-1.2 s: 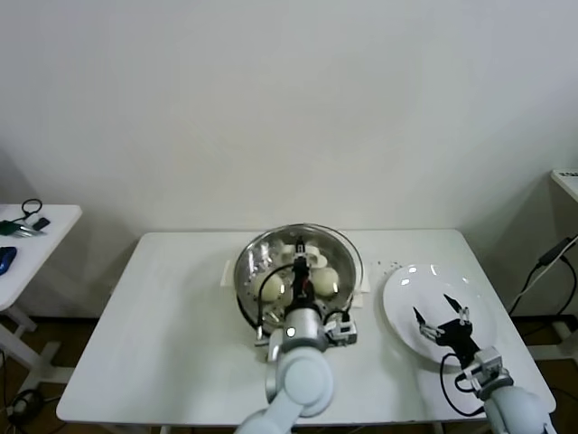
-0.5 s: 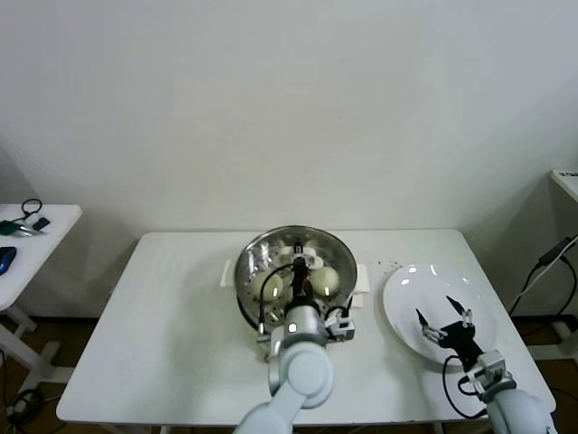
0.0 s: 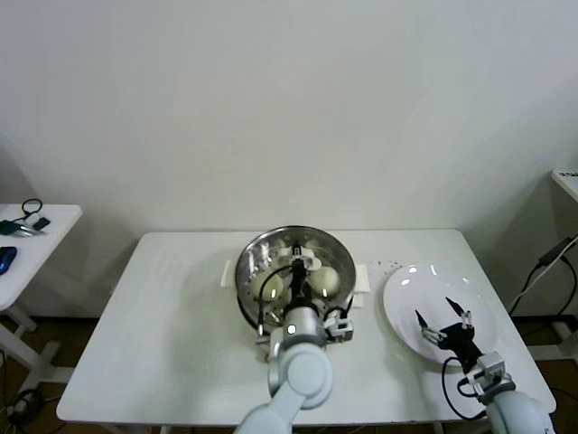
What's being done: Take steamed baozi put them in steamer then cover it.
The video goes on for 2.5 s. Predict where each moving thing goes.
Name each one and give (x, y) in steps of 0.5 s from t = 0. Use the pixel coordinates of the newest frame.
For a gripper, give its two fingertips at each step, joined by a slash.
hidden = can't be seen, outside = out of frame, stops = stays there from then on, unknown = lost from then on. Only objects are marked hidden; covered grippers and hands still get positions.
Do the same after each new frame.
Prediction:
robot's left gripper: (293, 241)/(293, 244) (294, 242)/(294, 245) (292, 244)/(292, 246) (288, 239)/(289, 253) (270, 236)/(279, 263) (222, 249)/(243, 275)

